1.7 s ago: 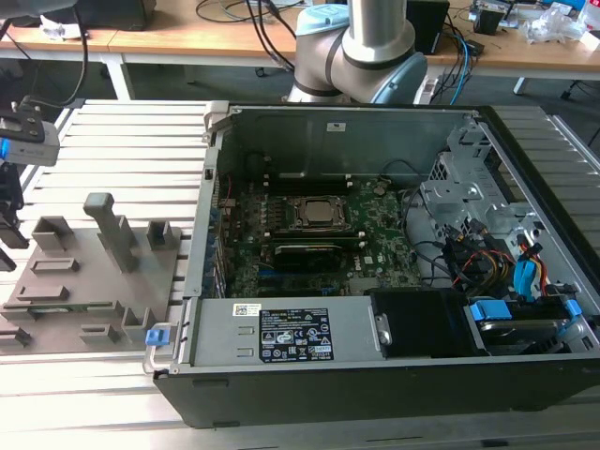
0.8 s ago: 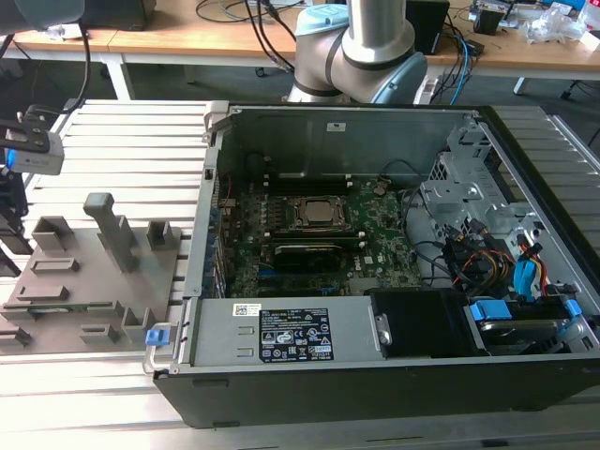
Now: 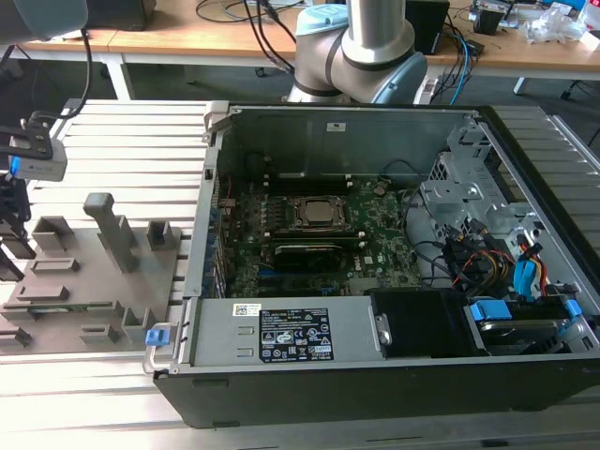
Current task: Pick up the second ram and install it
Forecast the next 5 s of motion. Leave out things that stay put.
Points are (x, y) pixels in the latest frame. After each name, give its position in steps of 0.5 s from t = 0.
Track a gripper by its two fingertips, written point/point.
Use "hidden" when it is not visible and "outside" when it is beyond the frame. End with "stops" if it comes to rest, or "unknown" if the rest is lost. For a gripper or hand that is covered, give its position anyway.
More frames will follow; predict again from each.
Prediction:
gripper: (25, 263)/(15, 282) (27, 267)/(17, 286) (30, 271)/(20, 290) (31, 274)/(22, 293) (33, 276)/(23, 295) (35, 280)/(26, 299) (45, 283)/(36, 303) (53, 286)/(44, 305) (54, 291)/(45, 311) (59, 298)/(52, 317) (62, 305)/(54, 324)

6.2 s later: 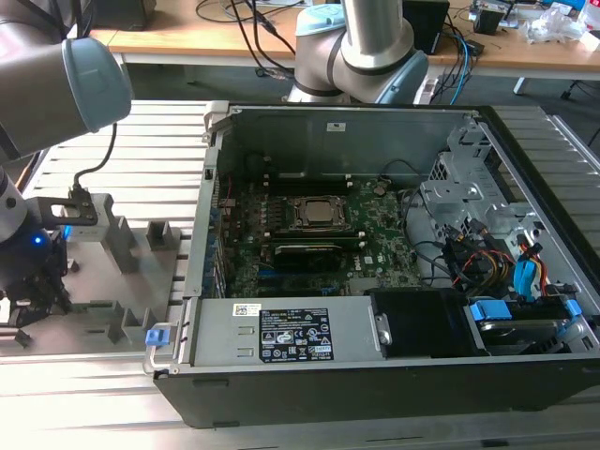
green RAM stick: (59, 309) (59, 309) (59, 309) (58, 308) (56, 306) (54, 303) (52, 301) (50, 297) (46, 293) (43, 289) (40, 285)
gripper: (59, 313)/(58, 316) (59, 313)/(59, 316) (60, 313)/(59, 315) (59, 312)/(58, 315) (57, 309)/(56, 312) (54, 307)/(53, 309) (52, 304)/(51, 307) (49, 300)/(48, 303) (46, 296)/(45, 299) (43, 293)/(42, 296) (40, 289)/(39, 292)

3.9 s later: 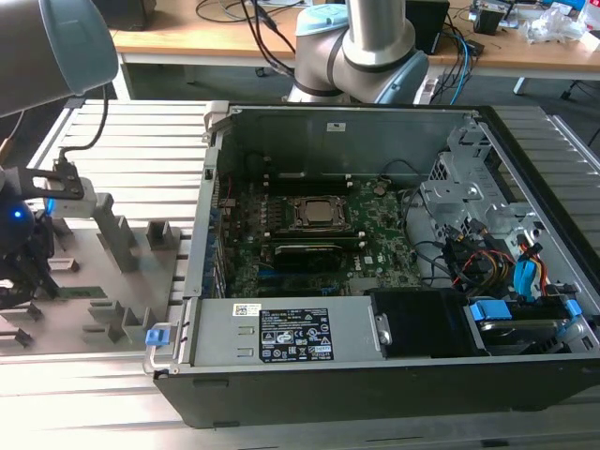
green RAM stick: (47, 293) (44, 290) (41, 286) (38, 281) (34, 276) (30, 271) (26, 266) (21, 259) (13, 249) (8, 242) (4, 235)
gripper: (46, 297)/(45, 300) (44, 294)/(43, 297) (41, 290)/(40, 293) (37, 286)/(36, 289) (32, 280)/(31, 283) (28, 275)/(27, 278) (24, 270)/(22, 273) (17, 261)/(15, 264) (10, 253)/(8, 256) (4, 245)/(2, 248) outside

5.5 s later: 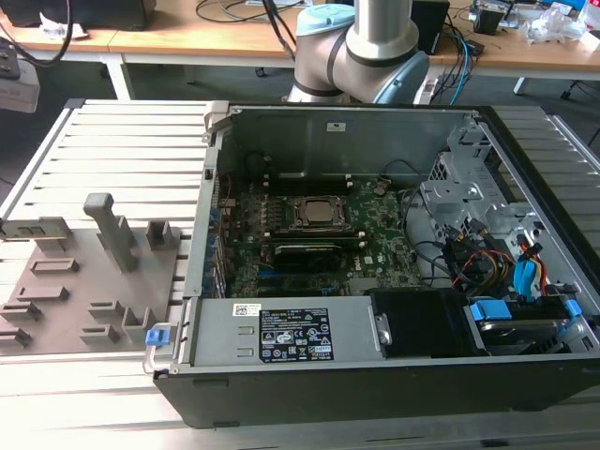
green RAM stick: (2, 229) (0, 217) (0, 204) (0, 200) (2, 198) (12, 198) (34, 198) (56, 198) (79, 198) (106, 196) (132, 195)
gripper: outside outside outside outside outside (12, 201)/(11, 204) (35, 200)/(33, 203) (53, 200)/(51, 203) (81, 199)/(80, 202) (111, 197)/(110, 200) (143, 196)/(142, 198)

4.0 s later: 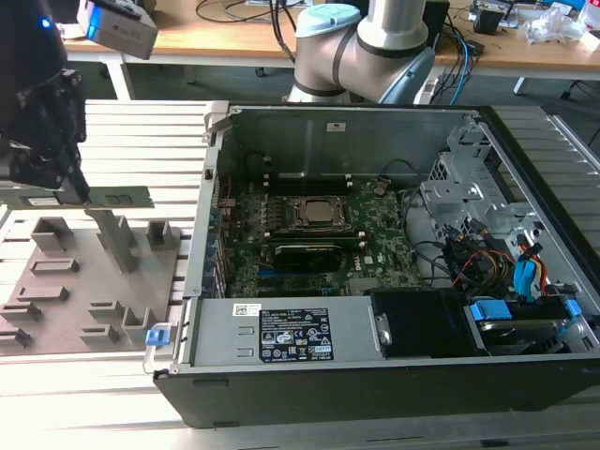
green RAM stick: (79, 198) (106, 196) (132, 195) (159, 193) (186, 192) (213, 189) (239, 187) (265, 184) (289, 183) (309, 172) (328, 156)
gripper: (81, 199)/(80, 202) (111, 197)/(110, 200) (143, 196)/(142, 198) (171, 194)/(170, 196) (191, 192)/(190, 195) (214, 190)/(214, 193) (236, 187)/(235, 190) (270, 183)/(270, 186) (289, 181)/(289, 184) (313, 173)/(313, 175) (329, 152)/(330, 155)

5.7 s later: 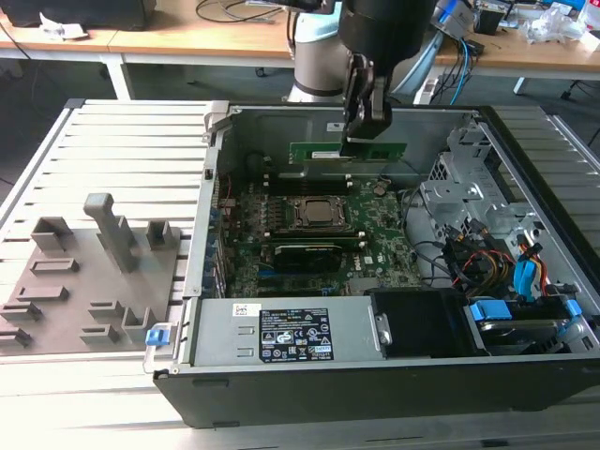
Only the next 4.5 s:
green RAM stick: (348, 153) (350, 161) (351, 170) (350, 174) (350, 174) (350, 174) (349, 177) (348, 181) (347, 185) (345, 188)
gripper: (348, 151)/(348, 153) (352, 158)/(352, 160) (351, 168)/(351, 170) (351, 172)/(351, 174) (350, 172)/(351, 174) (350, 172)/(351, 174) (349, 175)/(350, 177) (349, 179)/(349, 181) (348, 184)/(348, 187) (347, 187)/(347, 189)

